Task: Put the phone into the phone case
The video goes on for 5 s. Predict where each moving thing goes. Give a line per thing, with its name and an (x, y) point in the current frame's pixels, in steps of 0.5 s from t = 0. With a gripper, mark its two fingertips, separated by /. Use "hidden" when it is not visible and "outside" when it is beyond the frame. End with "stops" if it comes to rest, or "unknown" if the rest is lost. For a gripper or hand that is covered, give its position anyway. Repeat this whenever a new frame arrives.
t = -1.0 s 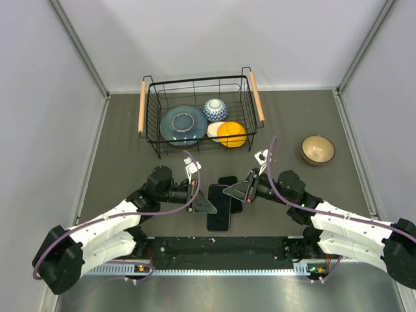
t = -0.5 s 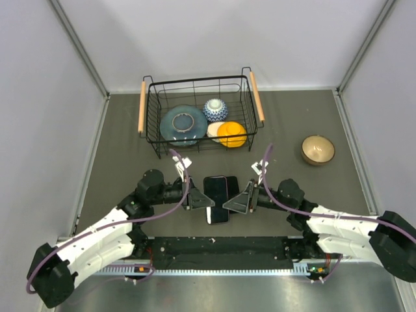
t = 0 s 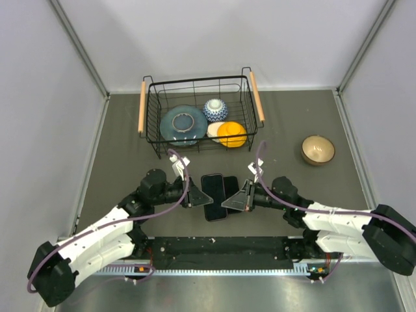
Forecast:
black phone in clear case: (214, 197) (213, 193) (211, 190) (211, 190) (207, 197) (204, 200) (200, 201) stops
robot's left gripper: (212, 200)/(212, 200) (211, 197)/(212, 197) (208, 191)/(209, 191) (209, 192)/(210, 192) (202, 205)/(203, 205) (202, 203)/(203, 203) (189, 196)/(197, 195) (196, 182)/(196, 182) (203, 186)/(203, 186) (208, 186)/(208, 186) (206, 182)/(206, 182)
robot's right gripper: (222, 204)/(222, 204) (218, 203)/(221, 203) (222, 206)/(222, 206) (222, 205)/(223, 205) (228, 196)/(235, 195) (231, 201)/(240, 200) (234, 200)/(244, 198) (238, 198)/(247, 195) (242, 194)/(251, 191) stops

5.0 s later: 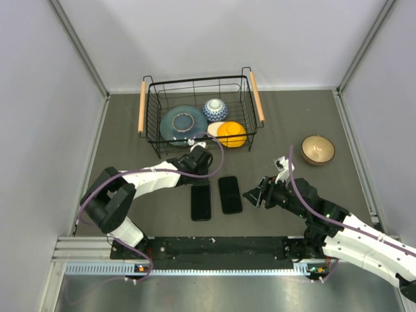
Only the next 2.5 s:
robot's left gripper: (206, 182)/(206, 182) (209, 186)/(209, 186) (208, 186)/(208, 186) (199, 183)/(199, 183) (191, 159)/(210, 166) (187, 167)/(203, 177)
robot's right gripper: (243, 194)/(252, 191) (243, 194)/(252, 192) (243, 195)/(252, 193) (240, 194)/(251, 193) (243, 169)/(261, 165) (245, 175)/(263, 174)

